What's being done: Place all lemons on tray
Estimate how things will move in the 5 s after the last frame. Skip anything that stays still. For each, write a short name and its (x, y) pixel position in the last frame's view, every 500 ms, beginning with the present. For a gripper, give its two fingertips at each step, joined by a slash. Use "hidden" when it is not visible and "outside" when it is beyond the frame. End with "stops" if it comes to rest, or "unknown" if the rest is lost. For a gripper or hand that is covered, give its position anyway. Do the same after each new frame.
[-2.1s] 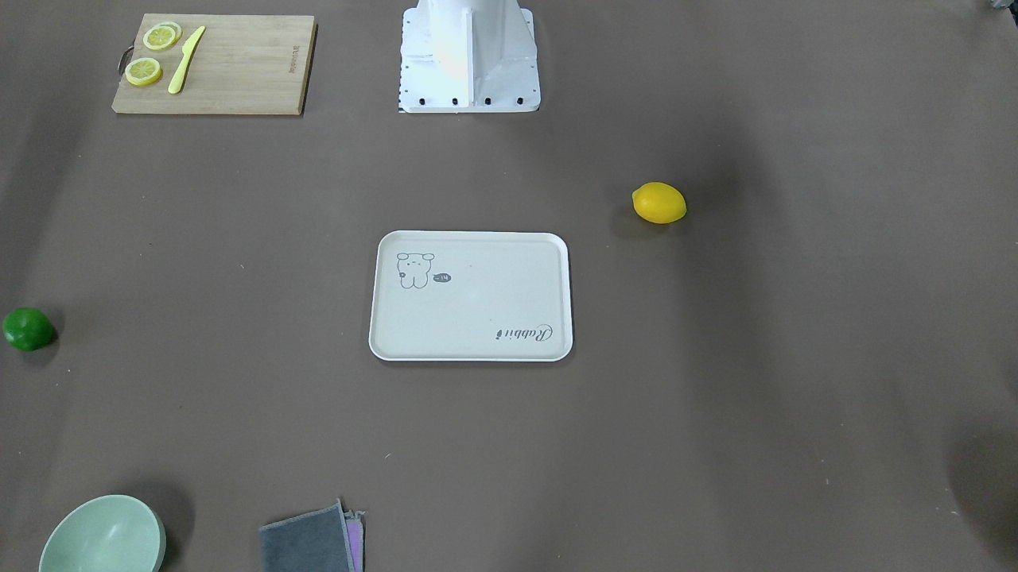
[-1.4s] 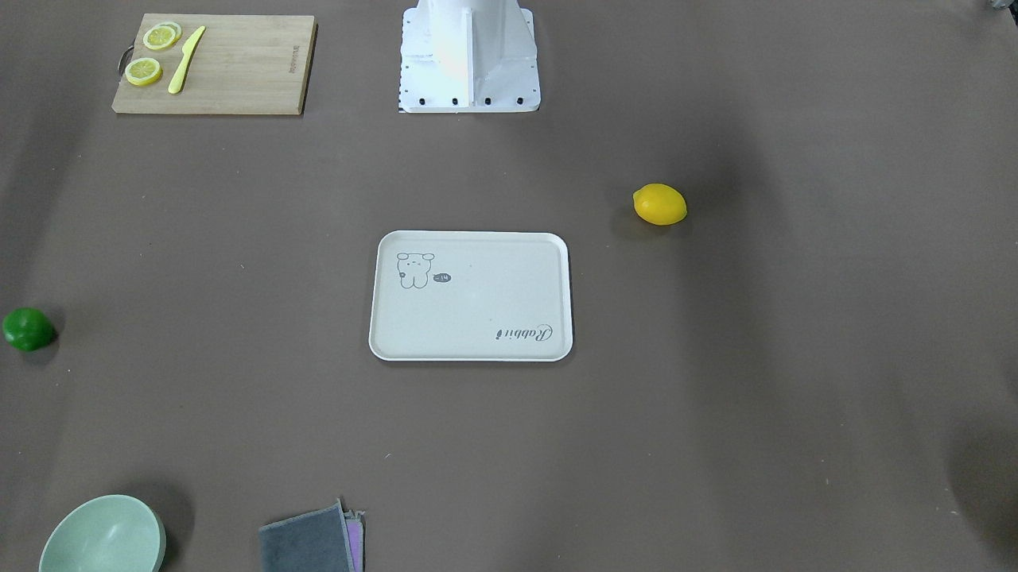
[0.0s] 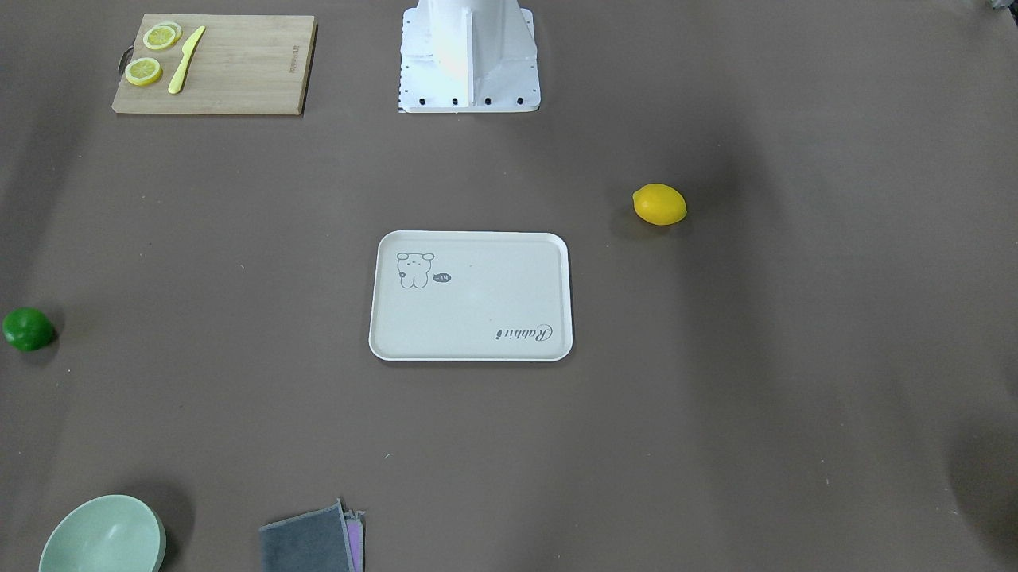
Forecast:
robot's left gripper: outside outside outside outside outside outside outside/(996, 242) outside/(967, 270) stops
robot's right gripper: outside outside outside outside outside outside outside outside (28, 298)/outside (51, 300)/outside (56, 311)/(17, 333)

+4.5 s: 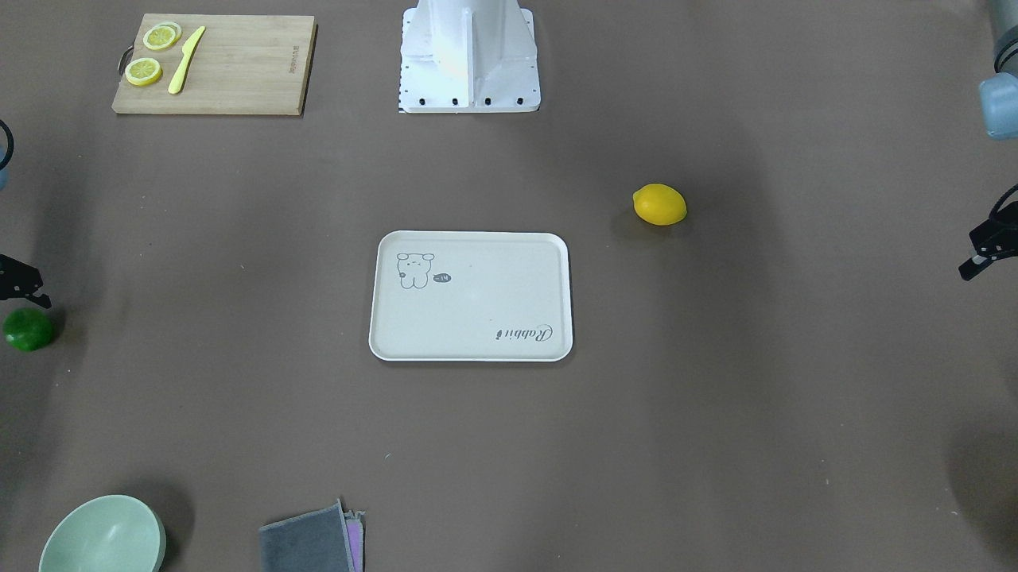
green lime: (29, 329) (39, 330) (49, 331) (60, 332) (84, 329) (109, 326) (132, 325) (173, 323) (230, 318) (277, 308) (318, 296)
robot's left gripper: outside/(964, 276) outside/(963, 276) (995, 301)/(930, 275) (879, 296)/(824, 261) (787, 258)/(739, 236) (706, 232)/(661, 212) (686, 215)/(640, 196) (717, 179)/(667, 180) (702, 174)/(662, 192) (686, 171)/(654, 200) (682, 178)/(657, 211)
robot's right gripper: (49, 299)/outside (57, 310)/(15, 333) (64, 320)/(30, 339) (84, 319)/(49, 336) (112, 311)/(77, 326) (134, 309)/(99, 323) (160, 316)/(125, 329) (183, 317)/(148, 330) (254, 311)/(220, 325) (298, 303)/(265, 319) (345, 288)/(313, 307)

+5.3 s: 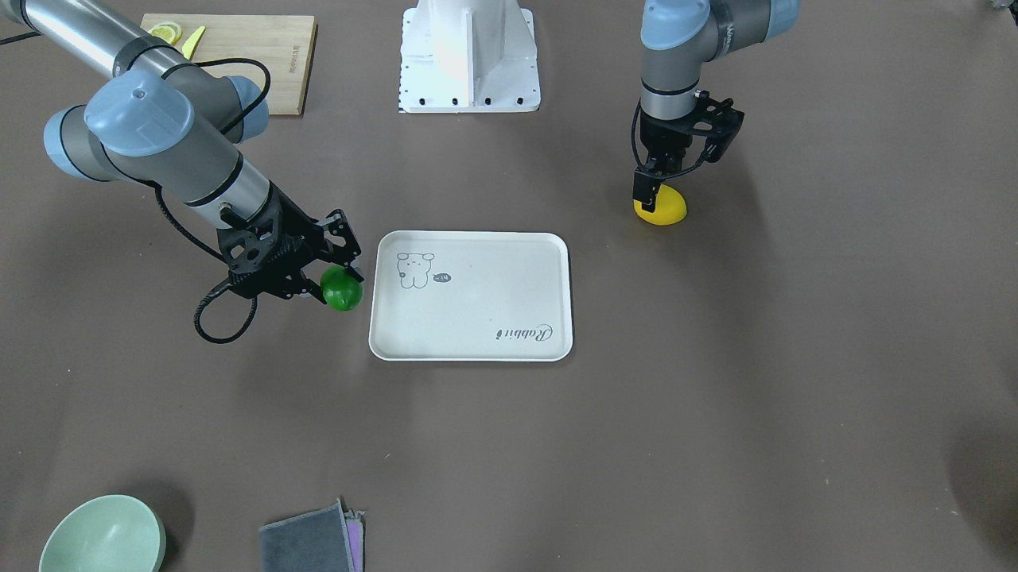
green lime: (340, 288) (351, 282) (362, 276) (373, 272) (384, 270) (396, 269) (412, 281) (422, 294) (427, 307) (431, 307) (436, 304)
yellow lemon: (660, 203) (663, 203) (666, 202) (645, 214) (599, 239) (552, 265) (528, 277) (516, 286) (511, 292) stops
robot's left gripper: (674, 176)/(650, 209) (667, 176)/(643, 209) (670, 183)/(647, 214) (668, 187)/(644, 209) (608, 218)/(573, 228) (568, 261)/(529, 257) (546, 278)/(507, 271) (536, 285)/(496, 276) (548, 285)/(493, 273) (624, 303)/(564, 287) (754, 333)/(689, 310)
robot's right gripper: (362, 282)/(331, 300) (374, 276)/(343, 295) (382, 272)/(352, 291) (398, 263)/(368, 282) (414, 261)/(384, 276) (415, 266)/(384, 277) (428, 278)/(397, 287) (440, 293)/(407, 301) (446, 291)/(392, 303) (382, 306)/(319, 322) (218, 331)/(148, 348)

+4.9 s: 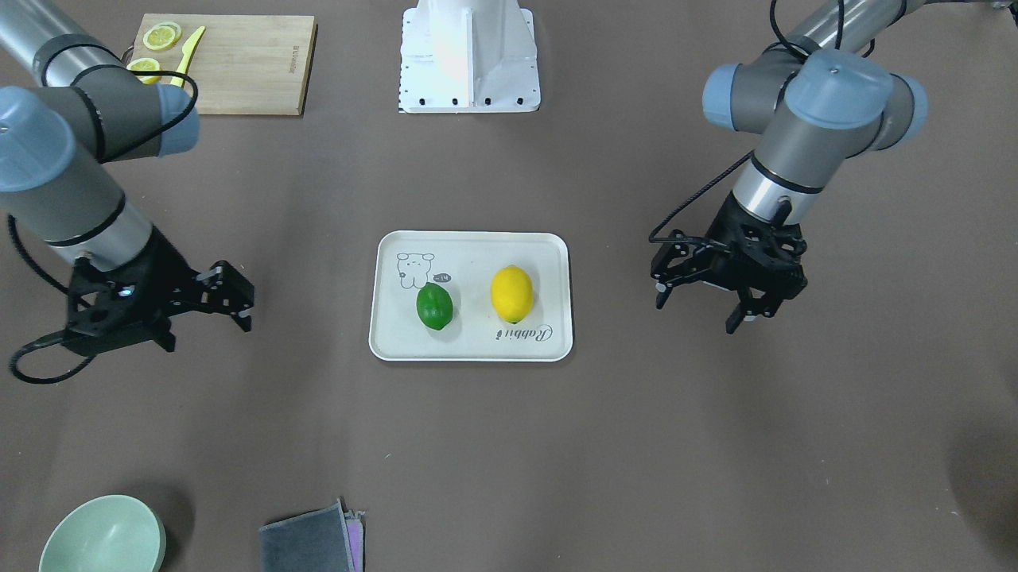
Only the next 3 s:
green lime: (434, 305) (440, 302) (451, 298) (458, 294) (451, 297) stops
robot's left gripper: (724, 328)/(660, 305) (836, 331)/(772, 312) (962, 307)/(894, 293) outside outside outside outside
robot's right gripper: (255, 327)/(186, 345) (116, 325)/(44, 336) outside outside outside outside outside

